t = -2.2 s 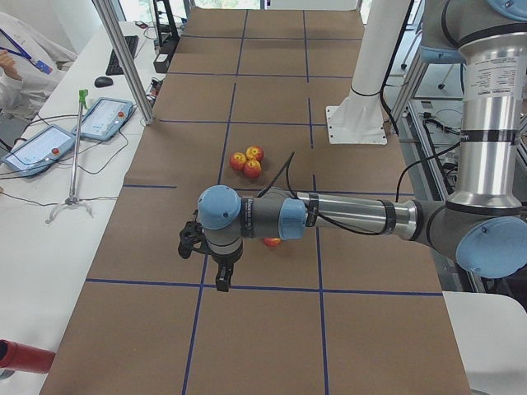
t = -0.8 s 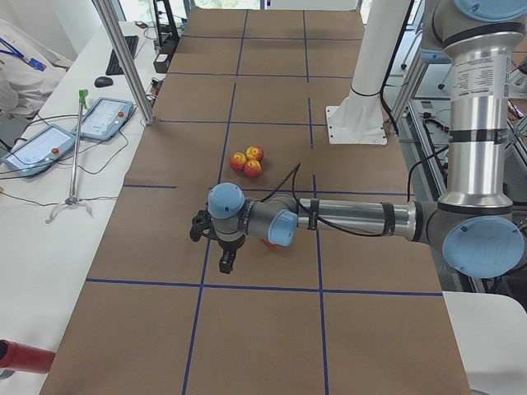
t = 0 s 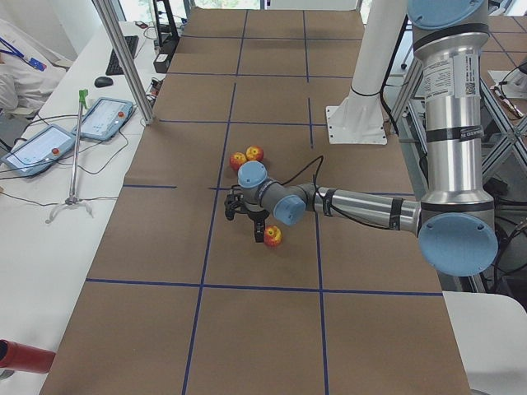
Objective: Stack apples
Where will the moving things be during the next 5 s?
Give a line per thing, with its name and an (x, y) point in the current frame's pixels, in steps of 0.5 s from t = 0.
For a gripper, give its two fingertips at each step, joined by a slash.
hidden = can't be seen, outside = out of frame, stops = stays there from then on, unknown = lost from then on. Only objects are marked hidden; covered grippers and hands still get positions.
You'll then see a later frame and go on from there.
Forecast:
red-yellow apple: (272, 236) (271, 234) (271, 232) (271, 230) (261, 193) (251, 156) (249, 150) stops
black robot gripper: (259, 242)/(260, 230) (263, 241)/(264, 229) (267, 241)/(267, 228) (271, 240)/(271, 227) (261, 203)/(261, 192) (252, 166)/(251, 156) (250, 160)/(250, 150) (250, 160)/(250, 150) (250, 160)/(250, 150) (250, 160)/(250, 150) (249, 156)/(249, 146)

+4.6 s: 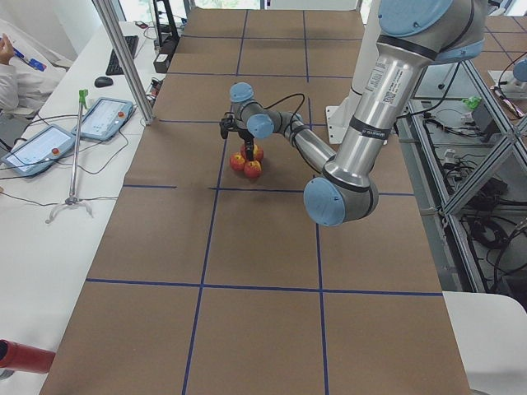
black robot gripper: (250, 160)/(250, 151) (249, 154)/(249, 144) (244, 171)/(245, 160) (236, 201)/(238, 190) (235, 235)/(237, 222) (236, 269)/(238, 255) (237, 303)/(240, 288) stops

